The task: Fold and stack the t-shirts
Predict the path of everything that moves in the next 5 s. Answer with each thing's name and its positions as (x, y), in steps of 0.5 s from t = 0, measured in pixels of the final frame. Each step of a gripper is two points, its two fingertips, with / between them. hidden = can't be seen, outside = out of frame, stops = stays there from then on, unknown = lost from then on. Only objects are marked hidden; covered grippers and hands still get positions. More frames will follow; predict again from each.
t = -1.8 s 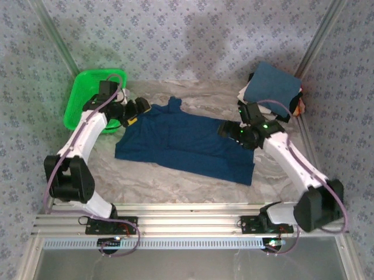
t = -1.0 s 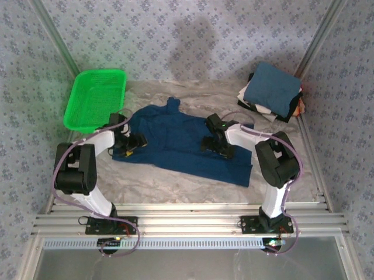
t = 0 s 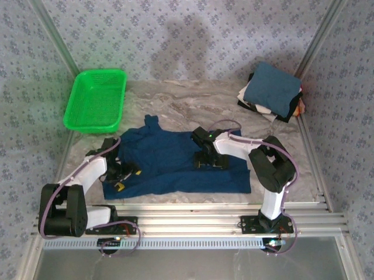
robot's left gripper: (124, 186)/(137, 174) (121, 140)/(136, 128) (131, 126)/(145, 115) (120, 126)/(133, 114) (122, 151)/(135, 141) (123, 154)/(135, 145) (122, 157)/(134, 147) (120, 159)/(130, 149) (120, 159)/(129, 148) (117, 131)/(129, 119) (131, 115)/(142, 109)
robot's right gripper: (201, 166)/(221, 167) (196, 153)/(217, 154) (172, 123)/(190, 124) (158, 118)/(171, 120) (154, 117)/(163, 118) (150, 120)/(157, 121) (149, 123)/(152, 124) (157, 115)/(158, 115) (167, 121)/(168, 121) (170, 121)/(178, 124) (177, 110)/(194, 114)

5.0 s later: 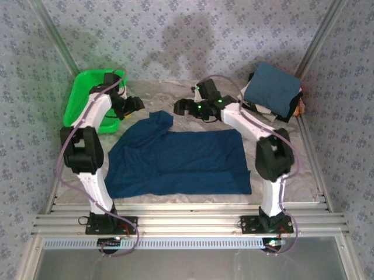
robot's left gripper: (131, 115)/(142, 109) (140, 114)/(150, 111) (146, 115)/(154, 113) (147, 115)/(153, 114) (150, 114)/(155, 114) (158, 112)/(158, 112) (149, 107)/(149, 107) (142, 99)/(142, 99) (141, 101)/(141, 101) (138, 99)/(138, 99) (135, 102)/(135, 102)
robot's right gripper: (176, 110)/(194, 114) (200, 129)/(217, 132) (212, 136)/(229, 141) (220, 137)/(237, 143) (229, 141)/(245, 150) (231, 142)/(246, 151) (235, 131)/(250, 140) (236, 128)/(246, 132) (237, 129)/(245, 132) (229, 124)/(236, 127) (231, 125)/(234, 126)

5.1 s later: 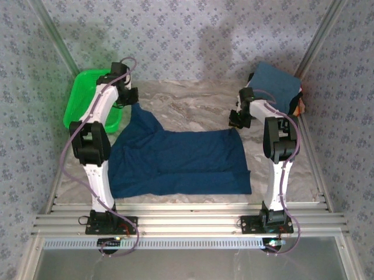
dark blue t-shirt: (172, 159) (172, 159) (172, 159) (172, 159) (172, 158) (172, 158) (172, 158) (174, 164) (175, 169) stops
robot's left gripper: (133, 102)/(133, 102) (130, 103)/(130, 103) (130, 104)/(130, 104) (128, 105)/(128, 105) (121, 101)/(121, 101) (119, 99)/(119, 99) (117, 100)/(117, 100) (117, 127)/(117, 127) (112, 153)/(112, 153) (112, 164)/(112, 164) (111, 169)/(111, 169)
robot's right gripper: (231, 126)/(233, 126) (230, 126)/(235, 128) (233, 128)/(236, 129) (235, 129)/(236, 129) (236, 124)/(237, 124) (239, 126)/(240, 126) (241, 125)/(242, 125) (243, 140)/(243, 141) (245, 154)/(246, 154) (246, 160)/(246, 160) (246, 164)/(247, 164)

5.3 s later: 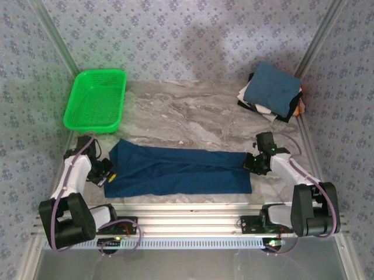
robot's left gripper: (113, 177)/(113, 177) (111, 179)/(111, 179) (111, 180)/(111, 180) (103, 172)/(111, 162) (128, 139)/(139, 134) (136, 143)/(143, 140) (135, 150)/(141, 147) (134, 150)/(139, 148) (137, 143)/(146, 140) (131, 137)/(144, 135) (130, 151)/(140, 149)
robot's right gripper: (246, 167)/(246, 167) (246, 170)/(246, 170) (246, 170)/(247, 170) (238, 162)/(254, 169) (240, 155)/(253, 162) (241, 151)/(247, 154) (244, 149)/(244, 150) (251, 142)/(252, 142) (253, 132)/(257, 136) (244, 128)/(258, 136) (221, 143)/(236, 147)

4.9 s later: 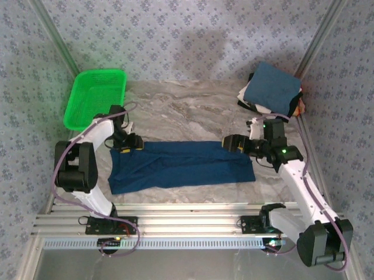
robot's left gripper: (129, 151)/(140, 148) (133, 151)/(139, 150) (136, 155)/(136, 155) (142, 162)/(142, 162) (143, 178)/(143, 178) (138, 178)/(150, 176) (155, 150)/(166, 147) (139, 158)/(150, 154) (133, 162)/(143, 157) stops
robot's right gripper: (223, 142)/(238, 146) (220, 145)/(235, 149) (220, 145)/(236, 148) (219, 139)/(235, 143) (220, 138)/(236, 143) (221, 143)/(237, 149) (223, 150)/(240, 158) (213, 155)/(230, 161) (222, 146)/(239, 152) (214, 149)/(230, 153) (207, 164)/(224, 164)

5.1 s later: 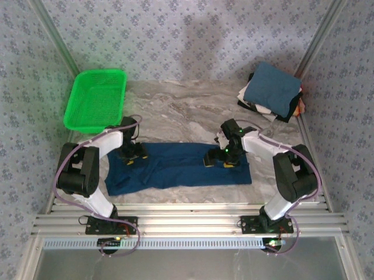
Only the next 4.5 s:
robot's right gripper: (207, 165)/(224, 166) (227, 161)/(245, 166) (233, 155)/(245, 160) (235, 146)/(245, 151) (236, 149)/(243, 152) (236, 147)/(243, 151) (239, 148)/(240, 149) (241, 143)/(241, 144) (240, 138)/(241, 139) (244, 132)/(247, 135)

